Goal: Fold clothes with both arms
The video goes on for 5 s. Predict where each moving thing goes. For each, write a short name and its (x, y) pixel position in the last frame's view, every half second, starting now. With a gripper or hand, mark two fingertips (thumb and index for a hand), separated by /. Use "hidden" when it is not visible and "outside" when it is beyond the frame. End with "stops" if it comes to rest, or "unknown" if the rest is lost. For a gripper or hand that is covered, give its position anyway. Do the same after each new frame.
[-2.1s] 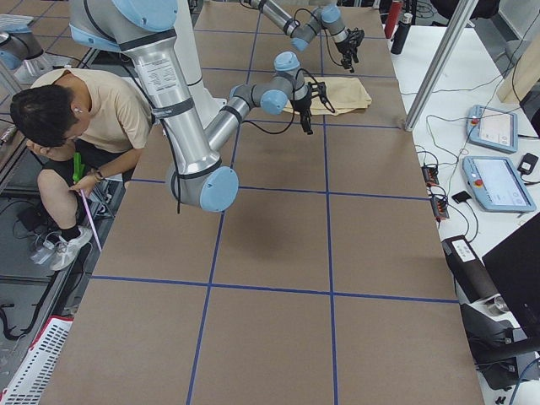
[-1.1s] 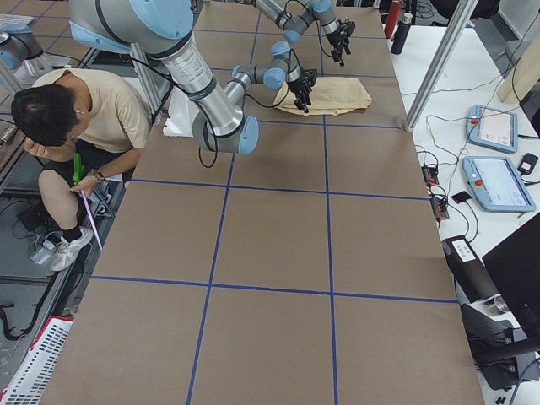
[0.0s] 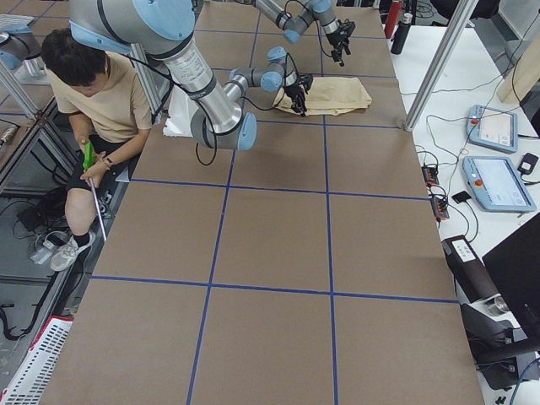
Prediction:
pale yellow garment: (323, 95) (316, 101) (309, 108) (303, 112) stops
green-handled reacher stick: (94, 187) (95, 184) (96, 181) (97, 179) (99, 180) (102, 181) stops
hand on the left: (88, 143)/(86, 153) (89, 142)/(86, 151) (90, 141)/(86, 149) (92, 140)/(87, 148) (95, 142)/(90, 151) (98, 144)/(94, 153) (102, 147)/(97, 156) stops
hand on the right: (81, 177)/(89, 186) (85, 177)/(92, 184) (88, 176)/(96, 183) (91, 177)/(98, 183) (93, 178)/(99, 184) (95, 177)/(101, 184) stops
robot's right gripper: (305, 112)/(303, 117) (304, 112)/(304, 112) (294, 121)/(294, 121) (279, 130)/(279, 130) (282, 125)/(281, 132) (298, 113)/(296, 124) (299, 120)/(299, 129) (299, 125)/(300, 133) (304, 130)/(306, 138) (300, 146)/(302, 154) (294, 125)/(295, 135)

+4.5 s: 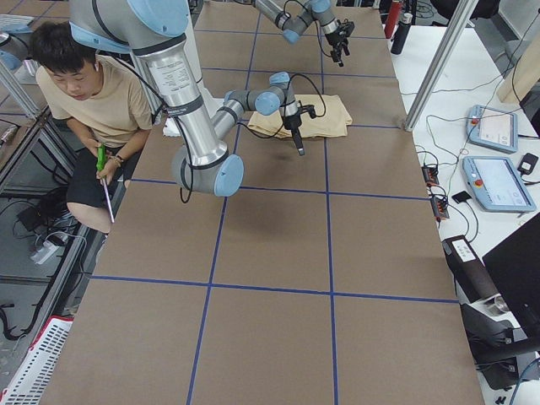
green-handled reacher stick: (105, 181) (104, 183) (104, 184) (103, 186) (102, 187) (102, 189) (101, 190) (101, 192) stops
robot's left gripper: (347, 57)/(342, 67) (347, 57)/(342, 67) (347, 57)/(342, 67) (347, 56)/(342, 67) (347, 57)/(342, 67) (341, 58)/(336, 67) (307, 67)/(303, 73) (280, 84)/(278, 90) (267, 91)/(265, 98) (262, 96)/(261, 101) (261, 98)/(260, 102)
robot's right gripper: (299, 146)/(302, 155) (293, 122)/(293, 132) (272, 114)/(269, 124) (264, 122)/(261, 130) (262, 132)/(260, 139) (262, 123)/(260, 134) (269, 112)/(267, 127) (274, 117)/(274, 132) (274, 124)/(274, 140) stops

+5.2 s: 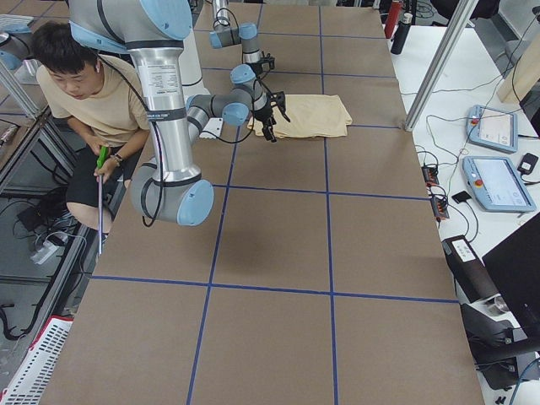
hand on the left: (105, 147)/(100, 156) (105, 147)/(100, 156) (105, 147)/(100, 156) (105, 147)/(100, 156) (105, 146)/(100, 156) (101, 145)/(96, 156) (98, 146)/(93, 158) (94, 151)/(90, 162) (94, 151)/(89, 163) (96, 153)/(90, 164) (98, 159)/(93, 169)
robot's left gripper: (260, 100)/(260, 100) (260, 100)/(260, 100) (260, 100)/(260, 100) (261, 100)/(261, 100) (261, 100)/(261, 100) (261, 100)/(261, 100) (262, 100)/(261, 100) (261, 100)/(261, 100) (261, 100)/(261, 100) (259, 92)/(258, 92) (248, 77)/(248, 77)
robot's right gripper: (275, 125)/(275, 141) (277, 119)/(275, 135) (266, 116)/(259, 130) (259, 117)/(253, 129) (259, 118)/(253, 129) (261, 119)/(255, 129) (261, 123)/(256, 131) (261, 124)/(257, 130) (261, 125)/(260, 125) (258, 118)/(257, 119) (247, 105)/(247, 106)

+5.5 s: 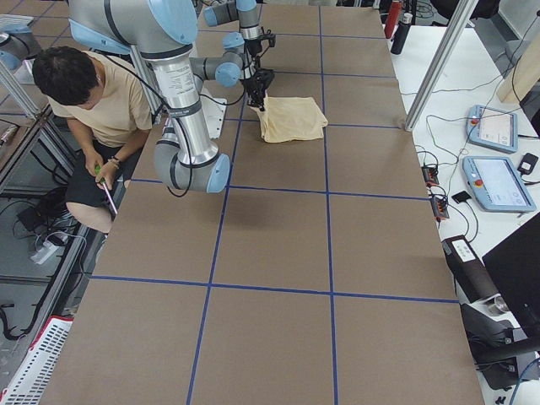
pale yellow garment: (290, 118) (298, 117) (302, 117) stops
green-handled reacher stick: (105, 187) (112, 197) (116, 200) (117, 202) (118, 202) (118, 202) hidden hidden hidden hidden hidden
hand on the left: (101, 165)/(95, 175) (106, 184)/(103, 194) (109, 191)/(107, 201) (111, 194)/(109, 204) (112, 194)/(110, 205) (112, 195)/(111, 206) outside outside outside (106, 182)/(103, 191) (106, 182)/(103, 191)
hand on the right: (97, 180)/(104, 189) (103, 189)/(115, 198) (106, 193)/(118, 200) (107, 194)/(119, 201) (108, 195)/(119, 201) (108, 195)/(119, 202) outside outside outside (103, 181)/(108, 189) (102, 181)/(107, 189)
robot's left gripper: (259, 83)/(259, 83) (294, 82)/(294, 82) (311, 85)/(311, 85) (320, 86)/(319, 90) (322, 70)/(317, 80) (323, 40)/(315, 49) outside/(315, 4) outside outside outside outside
robot's right gripper: (264, 110)/(263, 111) (300, 111)/(300, 112) (316, 111)/(316, 112) (325, 110)/(324, 116) (329, 98)/(326, 111) (332, 102)/(331, 117) (330, 141)/(336, 159) (302, 202)/(307, 227) (288, 220)/(289, 246) (281, 220)/(281, 247) (280, 219)/(280, 246)

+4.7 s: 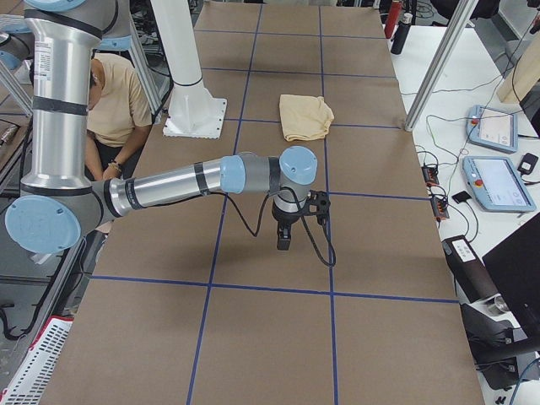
robot's right gripper: (281, 220)/(281, 246) (281, 220)/(281, 246) (281, 219)/(281, 246) (277, 225)/(277, 252) (263, 245)/(264, 274) (261, 251)/(263, 280) stops

